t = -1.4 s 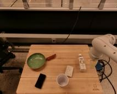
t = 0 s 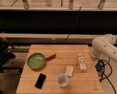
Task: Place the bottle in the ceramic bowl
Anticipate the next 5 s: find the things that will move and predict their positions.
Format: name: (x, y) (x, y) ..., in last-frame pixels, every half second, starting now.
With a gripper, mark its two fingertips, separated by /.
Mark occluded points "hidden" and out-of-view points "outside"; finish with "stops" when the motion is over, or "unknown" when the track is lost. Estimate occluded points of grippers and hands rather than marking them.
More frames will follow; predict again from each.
robot's right gripper: (91, 68)/(88, 55) (88, 66)/(84, 53) (86, 64)/(82, 52) (85, 64)/(81, 53) (84, 63)/(80, 53) (85, 64)/(80, 54) (85, 65)/(79, 55) (86, 65)/(78, 55) (87, 64)/(77, 56) (88, 64)/(77, 57) (88, 64)/(76, 58)

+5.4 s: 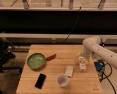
small white bottle: (82, 63) (82, 63) (82, 63) (82, 63) (82, 63) (81, 63) (80, 63) (77, 63) (70, 62) (62, 61) (54, 62)
robot's right gripper: (88, 64)/(76, 58) (88, 64)/(76, 59) (88, 65)/(77, 60) (88, 66)/(76, 62) (85, 66)/(78, 63) (82, 64)/(81, 64) (80, 64)/(80, 64) (76, 64)/(76, 64) (70, 63)/(69, 63) (62, 62)/(62, 62) (53, 63)/(52, 63)

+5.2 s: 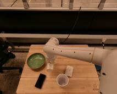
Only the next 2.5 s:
small white bottle: (50, 63) (47, 61) (43, 60) (39, 59) (36, 60) (36, 59)
robot's right gripper: (51, 64)/(50, 64) (46, 62)/(45, 62) (43, 61)/(42, 61) (41, 61)/(36, 60) (42, 61)/(30, 60) (42, 61)/(30, 60)

